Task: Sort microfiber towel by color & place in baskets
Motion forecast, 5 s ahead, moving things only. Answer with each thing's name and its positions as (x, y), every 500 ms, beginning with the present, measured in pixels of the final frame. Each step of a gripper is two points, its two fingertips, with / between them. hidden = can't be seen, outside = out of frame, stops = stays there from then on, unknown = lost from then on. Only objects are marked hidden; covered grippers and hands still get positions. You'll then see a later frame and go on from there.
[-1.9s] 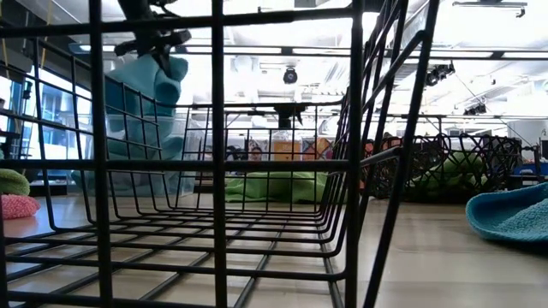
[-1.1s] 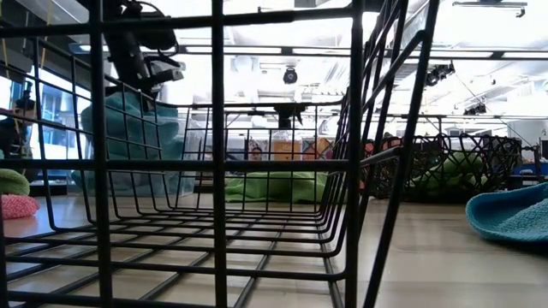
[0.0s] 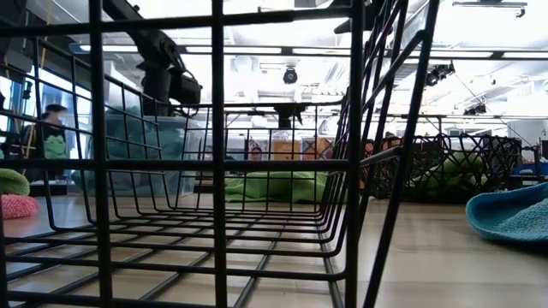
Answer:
blue microfiber towel: (140, 147) (138, 147) (132, 144) (128, 141) (123, 138) (119, 132) (118, 129) (118, 140) stops
clear plastic bin: (140, 156) (137, 153) (128, 154) (125, 153) (121, 152) stops
robot's left gripper: (148, 159)/(148, 159) (156, 173)/(156, 173) (144, 153)/(144, 153) (131, 174)/(131, 174) (134, 155)/(146, 155) (141, 119)/(157, 113) (148, 89)/(163, 82) (163, 59)/(176, 54) (119, 82)/(131, 81) (105, 97)/(113, 100) (100, 106)/(105, 110)
robot's right gripper: (325, 16)/(334, 31) (325, 16)/(334, 33) (327, 20)/(337, 34) (326, 19)/(337, 34) (326, 19)/(337, 34) (325, 15)/(335, 31) (325, 15)/(335, 31) (322, 7)/(332, 24) stops

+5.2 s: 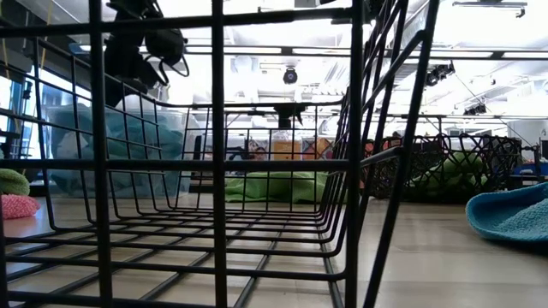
blue microfiber towel: (118, 140) (118, 140) (119, 140) (129, 127) (133, 127) (130, 137) (127, 144) stops
robot's left gripper: (100, 108)/(105, 113) (101, 108)/(104, 112) (100, 113)/(100, 113) (123, 78)/(123, 78) (150, 65)/(150, 65) (92, 125)/(92, 125) (87, 148)/(87, 148) (94, 117)/(100, 117) (117, 71)/(127, 66) outside outside
robot's right gripper: (321, 4)/(330, 23) (321, 4)/(330, 23) (322, 7)/(331, 26) (321, 5)/(330, 25) (322, 6)/(330, 25) (322, 8)/(331, 27) (322, 8)/(331, 27) (322, 8)/(331, 27) (322, 8)/(331, 27) (322, 6)/(330, 27) outside

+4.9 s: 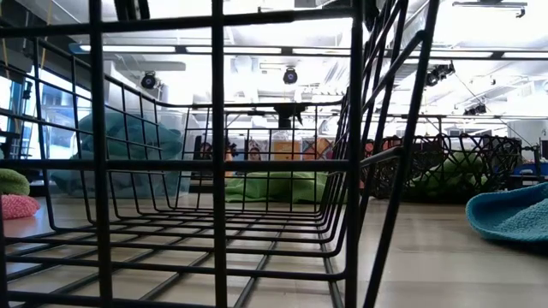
blue microfiber towel: hidden hidden hidden hidden hidden hidden (171, 3) (209, 10) (244, 20) (222, 29) (179, 59)
robot's right gripper: outside/(322, 5) outside outside outside outside outside outside outside outside stops

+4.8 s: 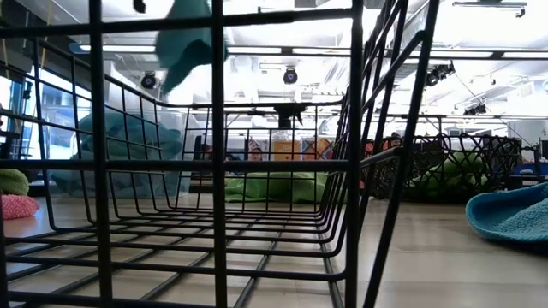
blue microfiber towel: (127, 142) (127, 142) (127, 143) (127, 144) (125, 150) (122, 156) (122, 151) stops
blue microfiber towel: (190, 39) (161, 88) (146, 115) (141, 125) (138, 137) (135, 145) (136, 139) stops
robot's left gripper: outside (168, 35)/(168, 35) (113, 90)/(113, 90) (126, 103)/(126, 103) (109, 146)/(109, 146) (103, 161)/(103, 161) (109, 139)/(117, 139) (110, 115)/(125, 111) (180, 51)/(187, 36) outside outside

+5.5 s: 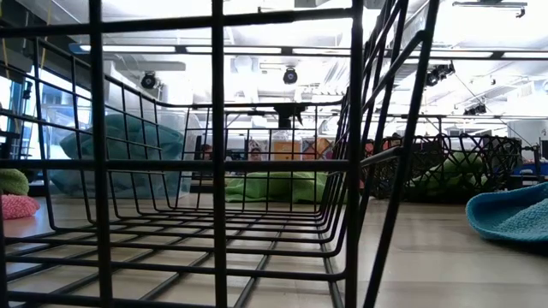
blue microfiber towel: (519, 215) (519, 215) (519, 215) (519, 215) (519, 215) (518, 141) (431, 93) (345, 44) (297, 15) (306, 12) (313, 9)

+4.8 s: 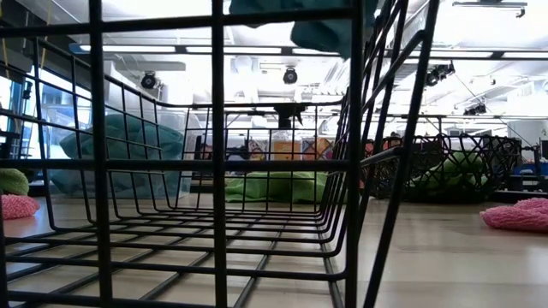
blue microfiber towel: (312, 11) (315, 7) (311, 4) (284, 6) (256, 7) (225, 9) (188, 11) (156, 21) (141, 60) (127, 99) (118, 122)
robot's left gripper: outside outside outside outside outside outside outside outside (176, 37)/(176, 37) (157, 97)/(157, 97) (136, 126)/(136, 126)

